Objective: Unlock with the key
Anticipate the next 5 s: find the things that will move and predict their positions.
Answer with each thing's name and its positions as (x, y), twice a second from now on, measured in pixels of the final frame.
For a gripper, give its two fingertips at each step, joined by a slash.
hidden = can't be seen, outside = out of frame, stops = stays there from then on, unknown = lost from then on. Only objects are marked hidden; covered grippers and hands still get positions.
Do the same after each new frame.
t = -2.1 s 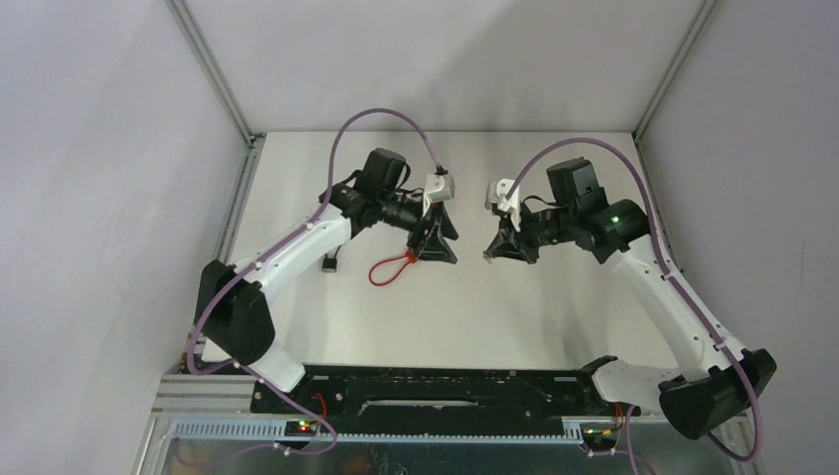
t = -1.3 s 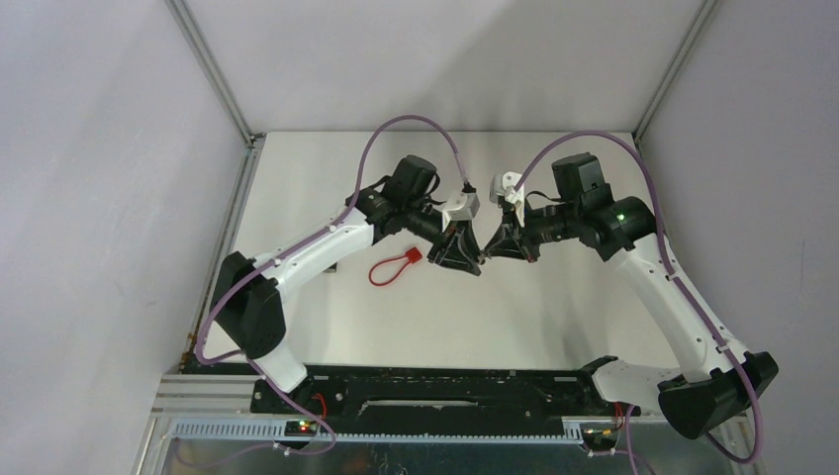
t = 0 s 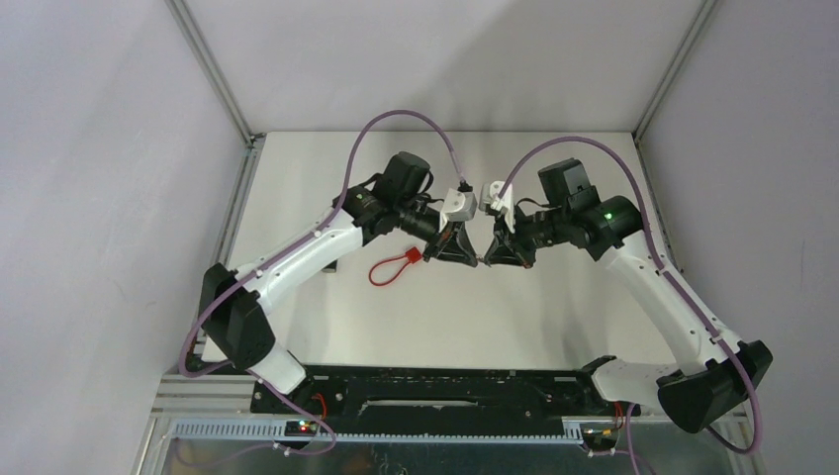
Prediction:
small silver keys on a ring: (481, 261) (482, 257) (482, 260) (482, 264) (497, 243) (507, 237) (506, 256) (506, 264) (508, 264) (506, 267) (515, 258)
robot's left gripper: (477, 263)/(477, 263) (477, 260)/(477, 260) (479, 258)/(479, 258) (486, 235)/(486, 245) (484, 229)/(486, 248) (487, 226)/(490, 242) (501, 246)/(498, 266) (505, 272)/(500, 286) (509, 263)/(507, 276) (508, 265)/(508, 265) (502, 246)/(500, 261)
robot's right gripper: (485, 259)/(485, 259) (486, 257)/(486, 257) (488, 259)/(488, 259) (489, 260)/(489, 260) (504, 223)/(504, 223) (511, 244)/(511, 244) (514, 258)/(514, 258) (508, 259)/(508, 259) (508, 258)/(508, 258) (511, 261)/(511, 261) (515, 256)/(515, 256)

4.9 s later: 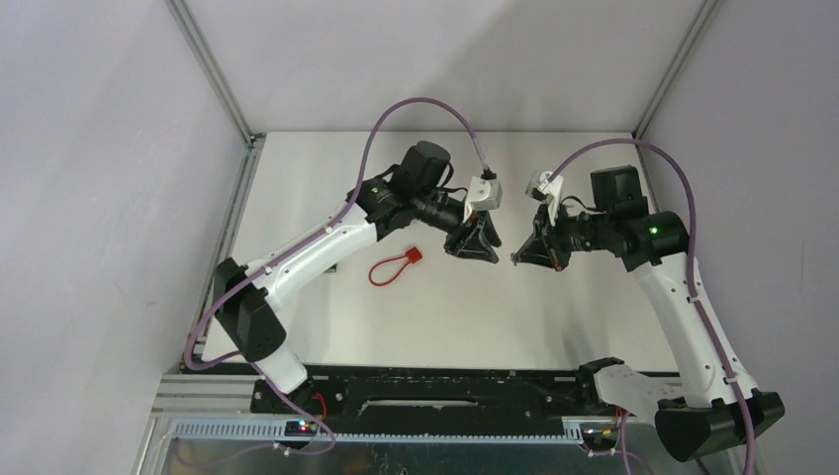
small silver keys on a ring: (515, 260) (516, 243) (519, 236) (522, 234) (523, 234) (524, 235) (527, 234) (529, 232) (519, 248) (506, 266) (480, 286)
robot's left gripper: (501, 247)/(498, 260) (506, 254)/(506, 262) (519, 255)/(521, 261) (525, 248)/(527, 253) (520, 247)/(522, 253) (521, 244)/(523, 250) (527, 240)/(528, 244) (529, 238)/(529, 238) (525, 246)/(525, 246) (502, 270)/(502, 270) (475, 293)/(475, 293)
robot's right gripper: (516, 257)/(516, 257) (520, 239)/(520, 239) (522, 233)/(522, 233) (524, 232)/(524, 232) (527, 229)/(527, 229) (527, 231)/(527, 231) (527, 231)/(527, 231) (529, 229)/(529, 229) (529, 239)/(529, 239) (528, 248)/(535, 240) (508, 279)/(513, 262)

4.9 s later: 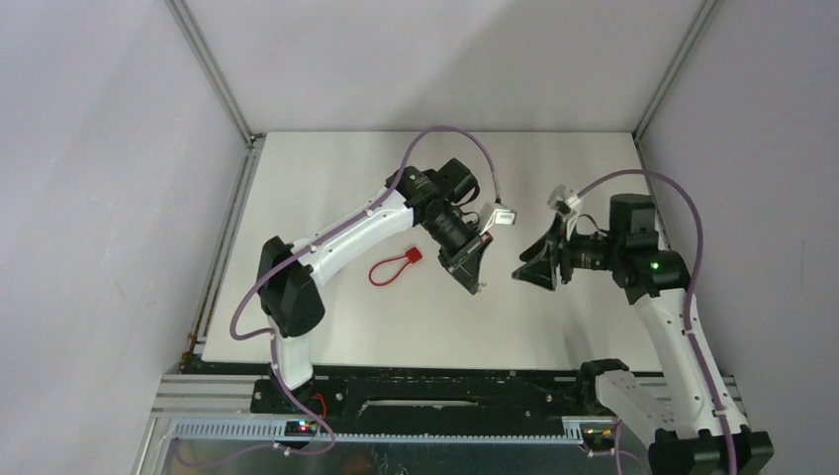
small silver keys on a ring: (480, 286) (481, 289) (478, 292) (472, 277) (472, 282) (473, 286) (476, 283) (477, 281) (467, 286) (473, 281) (478, 266)
robot's left gripper: (476, 292)/(476, 292) (476, 295)/(476, 295) (474, 297)/(474, 297) (467, 281)/(467, 281) (469, 287)/(469, 287) (470, 290)/(470, 290) (470, 287)/(470, 287) (469, 287)/(469, 287) (464, 285)/(464, 285) (464, 279)/(464, 279) (474, 264)/(474, 264)
robot's right gripper: (513, 272)/(519, 257) (488, 295)/(490, 277) (484, 285)/(485, 270) (498, 278)/(499, 263) (478, 289)/(471, 265) (470, 292)/(465, 283) (477, 286)/(477, 286) (484, 281)/(484, 281) (494, 289)/(493, 281) (489, 282)/(489, 267) (478, 270)/(477, 259)

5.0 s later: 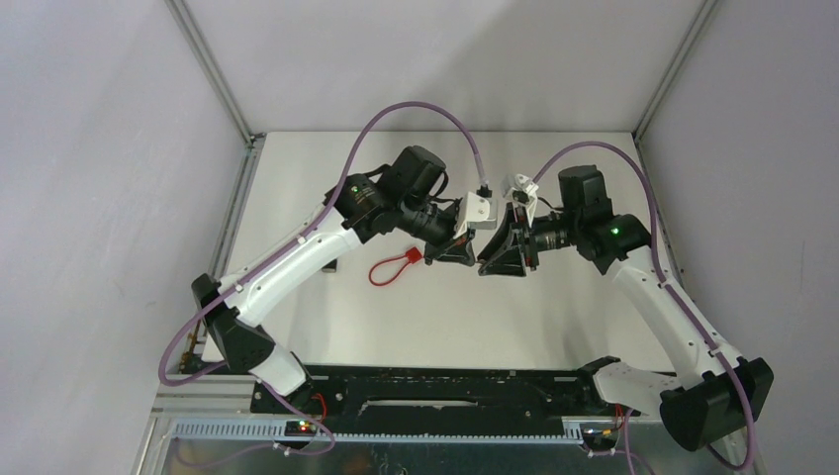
small silver keys on a ring: (478, 265) (481, 268) (487, 265) (499, 260) (506, 271) (508, 273) (511, 272) (513, 270) (521, 266) (538, 259) (544, 257)
black cable padlock: (330, 251) (330, 251) (330, 251) (330, 251) (330, 251) (330, 251) (343, 253) (354, 256) stops
robot's left gripper: (474, 263)/(474, 263) (475, 264)/(475, 264) (475, 265)/(475, 265) (441, 236)/(447, 264) (333, 236)/(352, 247) (318, 259)/(339, 266) (346, 272)/(362, 274) (351, 254)/(366, 268) (366, 252)/(362, 277) (371, 254)/(358, 275) (373, 258)/(363, 274)
robot's right gripper: (478, 269)/(478, 259) (478, 262)/(478, 261) (479, 259)/(479, 259) (498, 253)/(498, 253) (506, 269)/(506, 269) (508, 267)/(508, 267) (509, 266)/(509, 266) (512, 265)/(512, 265) (517, 261)/(517, 261) (540, 251)/(540, 251) (544, 250)/(544, 250)

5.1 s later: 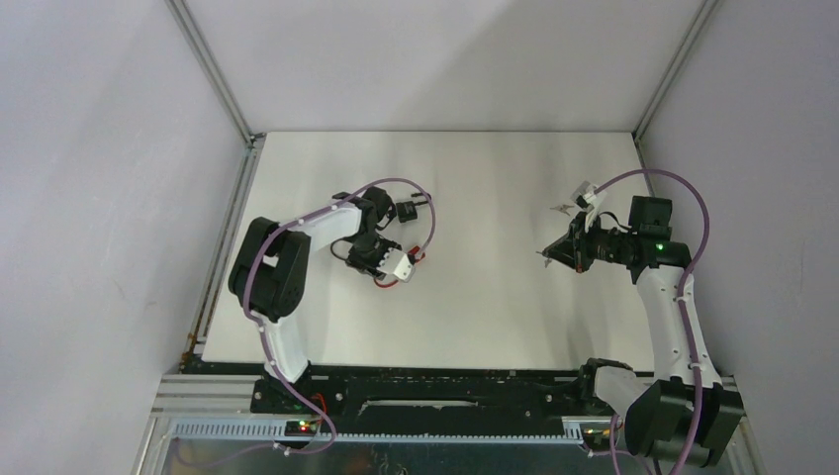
small silver keys on a ring: (544, 257) (544, 257) (514, 256) (491, 287) (489, 303) (483, 299) (478, 297) hidden hidden hidden (479, 290)
black cable padlock: (355, 257) (357, 261) (393, 259) (443, 297) stops
robot's left gripper: (373, 259)/(364, 273) (374, 264)/(370, 275) (407, 248)/(405, 260) (460, 291)/(454, 301) (468, 297)/(461, 308) stops
robot's right gripper: (544, 250)/(544, 250) (544, 250)/(544, 250) (515, 251)/(515, 251) (490, 282)/(490, 282) (487, 301)/(487, 301) (481, 296)/(481, 296) (479, 295)/(479, 295) (476, 292)/(476, 292) (468, 290)/(468, 290) (477, 286)/(477, 286) (482, 289)/(482, 289)

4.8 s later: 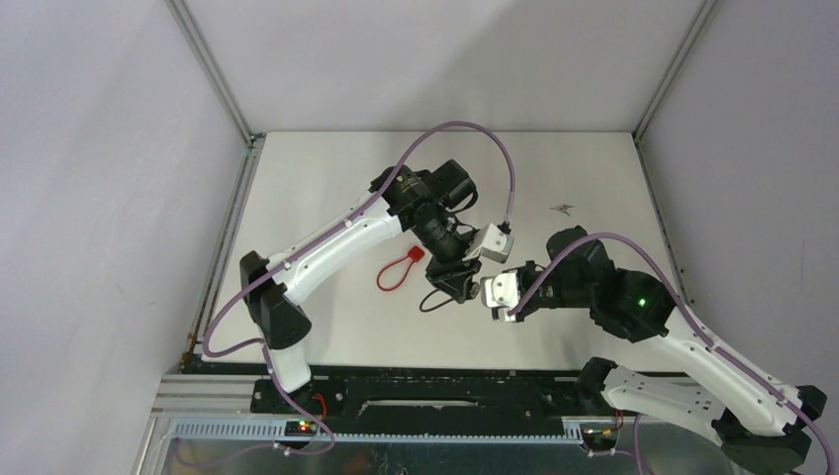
black cable padlock: (448, 297) (448, 298) (447, 297) (445, 294) (443, 293) (441, 294) (441, 294) (441, 293) (438, 292) stops

